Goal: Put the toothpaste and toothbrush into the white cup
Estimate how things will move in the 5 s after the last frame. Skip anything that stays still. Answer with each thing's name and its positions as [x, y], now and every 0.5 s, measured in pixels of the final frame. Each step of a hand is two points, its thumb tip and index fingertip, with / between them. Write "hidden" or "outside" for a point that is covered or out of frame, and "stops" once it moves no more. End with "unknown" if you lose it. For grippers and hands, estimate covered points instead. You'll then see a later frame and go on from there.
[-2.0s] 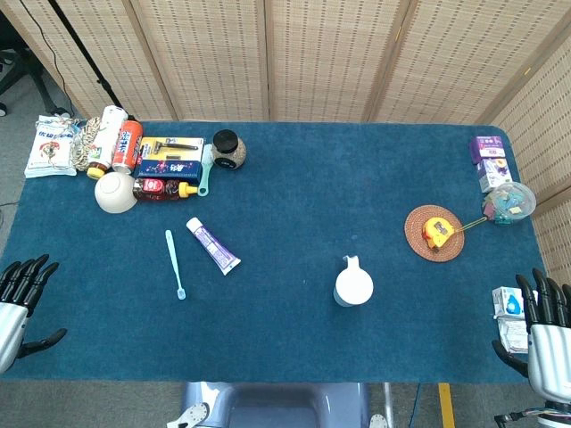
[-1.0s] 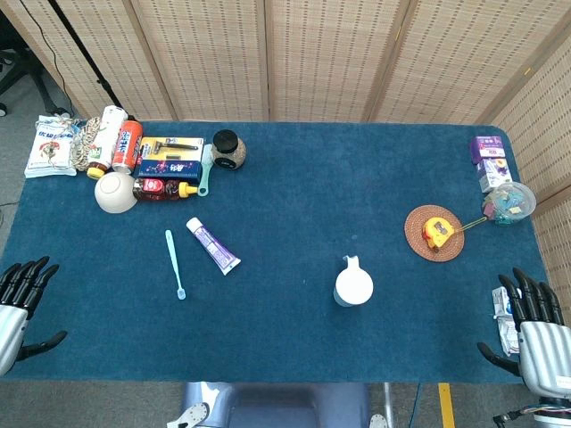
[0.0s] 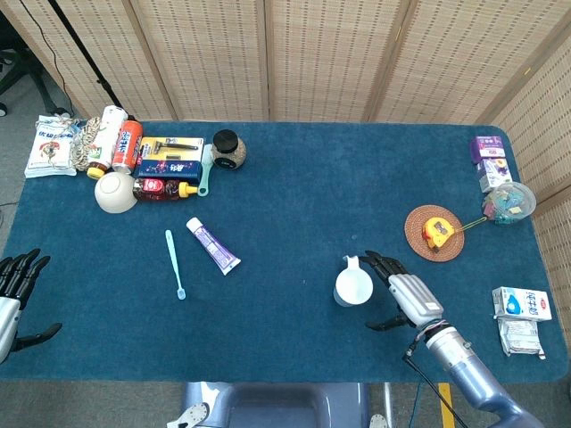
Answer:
white cup: [353, 285] [353, 285] [352, 285] [348, 286] [328, 267] [282, 258] [269, 252] [276, 250] stops
left robot hand: [61, 325]/[49, 258] [61, 325]/[50, 258] [62, 323]/[51, 256] [62, 323]/[50, 256] [62, 323]/[50, 256] [60, 322]/[47, 255] [59, 320]/[45, 253] [59, 321]/[46, 253] [60, 321]/[46, 254] [64, 319]/[54, 252] [95, 292]/[104, 230]
right robot hand: [367, 325]/[360, 259] [349, 318]/[348, 253] [337, 306]/[341, 245] [332, 302]/[333, 271] [314, 284]/[312, 252] [269, 275]/[265, 245] [259, 269]/[252, 241] [269, 276]/[250, 222] [266, 266]/[251, 218] [286, 263]/[272, 208] [393, 284]/[392, 217]

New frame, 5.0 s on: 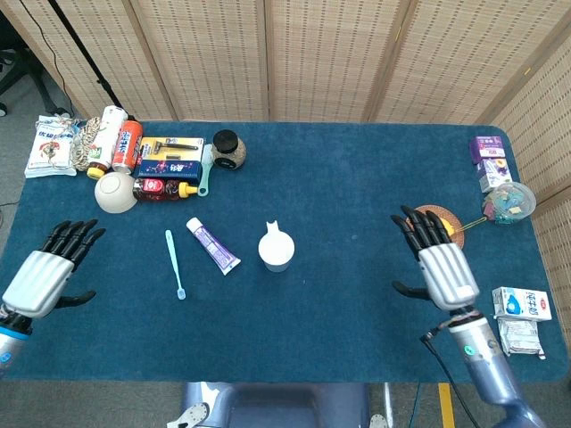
purple toothpaste tube: [214, 247] [214, 247] [214, 247] [213, 247] [212, 247] [205, 242] [198, 237] [198, 234] [202, 229] [215, 241] [245, 254]
left robot hand: [95, 292]/[104, 230] [169, 275]/[206, 230] [204, 266]/[238, 235] [219, 266]/[247, 244] [222, 262]/[242, 249] [217, 256]/[234, 243] [206, 251]/[222, 235] [202, 248]/[219, 229] [199, 246]/[216, 224] [205, 259]/[216, 237] [237, 268]/[246, 246]
right robot hand: [393, 284]/[392, 217] [467, 330]/[485, 265] [473, 331]/[496, 266] [474, 329]/[498, 265] [475, 328]/[499, 265] [473, 330]/[497, 266] [471, 331]/[494, 266] [469, 330]/[492, 266] [471, 330]/[494, 266] stops

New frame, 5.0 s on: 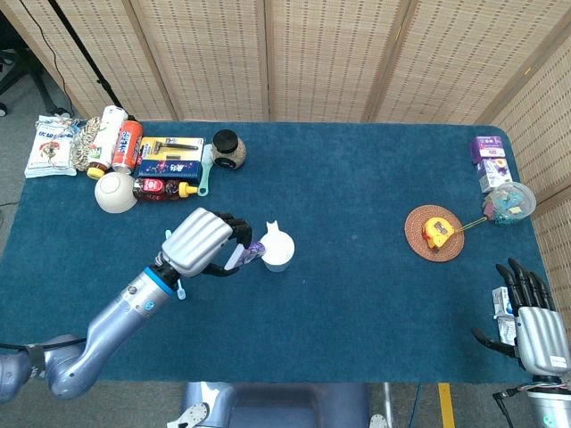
purple toothpaste tube: [245, 254] [262, 255] [262, 255] [268, 255] [275, 251] stops
left robot hand: [237, 268]/[246, 246] [255, 268]/[265, 246] [258, 267]/[266, 246] [261, 267]/[273, 243] [248, 255]/[268, 222] [206, 248]/[231, 210] [174, 264]/[198, 233] [167, 273]/[186, 251] [171, 274]/[188, 256] [174, 273]/[186, 261] [175, 271]/[187, 259]

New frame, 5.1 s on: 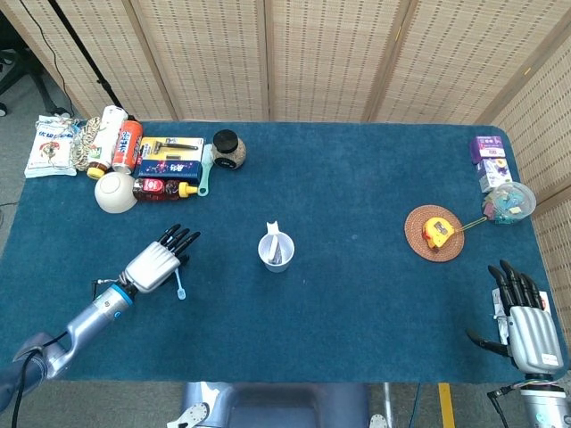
light blue toothbrush: [175, 264] [176, 264] [178, 258] [185, 250] [202, 246] [225, 245] [244, 244] [256, 242] [263, 239] [276, 231] [276, 231]
left robot hand: [176, 270]/[187, 259] [178, 268]/[188, 259] [178, 264]/[188, 256] [184, 257]/[191, 250] [202, 253]/[208, 244] [225, 250]/[230, 241] [245, 249]/[251, 241] [256, 247]/[262, 239] [261, 245]/[267, 236] [257, 244]/[267, 196] [181, 235]/[186, 183]

